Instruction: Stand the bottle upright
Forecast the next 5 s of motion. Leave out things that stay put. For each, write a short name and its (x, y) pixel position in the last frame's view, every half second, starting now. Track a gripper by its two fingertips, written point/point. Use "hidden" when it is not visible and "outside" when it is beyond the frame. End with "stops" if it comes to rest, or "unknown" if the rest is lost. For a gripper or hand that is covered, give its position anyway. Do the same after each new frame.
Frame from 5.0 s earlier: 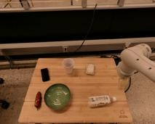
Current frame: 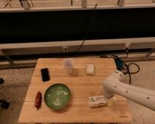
robot's right gripper: (108, 105)/(99, 89) (108, 105)/(99, 90) (108, 106)/(98, 90) (108, 106)/(98, 91) (108, 106)/(98, 92) (108, 106)/(98, 92) (108, 106)/(98, 92) (113, 105)/(103, 90) (116, 105)/(107, 89) (116, 105)/(109, 89) (114, 105)/(108, 92)

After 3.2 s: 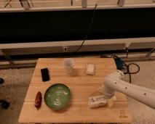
clear plastic bottle with white label: (101, 101) (101, 101) (101, 101) (101, 101) (101, 101) (101, 99) (100, 97) (99, 94) (97, 92) (95, 89) (93, 87)
robot's right gripper: (109, 106)/(98, 91) (114, 105)/(105, 89) (116, 105)/(108, 89) (116, 105)/(109, 90) (113, 103)/(109, 93) (112, 96)/(111, 95) (111, 92)/(111, 91) (110, 87)/(109, 86) (108, 84)/(107, 83) (102, 78)/(102, 77) (96, 74)/(95, 73)

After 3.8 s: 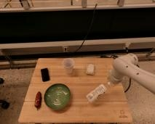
clear plastic bottle with white label: (98, 92) (96, 91) (93, 87) (92, 88) (91, 87) (90, 87) (88, 88) (89, 87) (90, 87) (97, 83) (103, 83)
robot's right gripper: (109, 85)/(108, 84) (105, 81)/(104, 80) (98, 75)/(97, 74) (94, 74)/(93, 73) (94, 74)/(93, 74) (93, 74)/(93, 74) (92, 76)/(91, 76) (92, 76)/(91, 76) (93, 76)/(92, 76) (95, 74)/(94, 75) (101, 75)/(100, 75)

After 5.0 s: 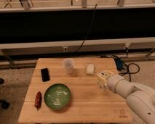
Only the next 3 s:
clear plastic bottle with white label: (103, 83) (107, 85) (109, 89) (111, 91) (112, 92) (113, 91) (113, 90)
robot's right gripper: (101, 75)/(100, 75) (105, 77)/(104, 77) (110, 80)/(109, 80) (114, 81)/(109, 82) (121, 82)/(106, 85) (125, 84)/(107, 87) (126, 85)/(107, 87)

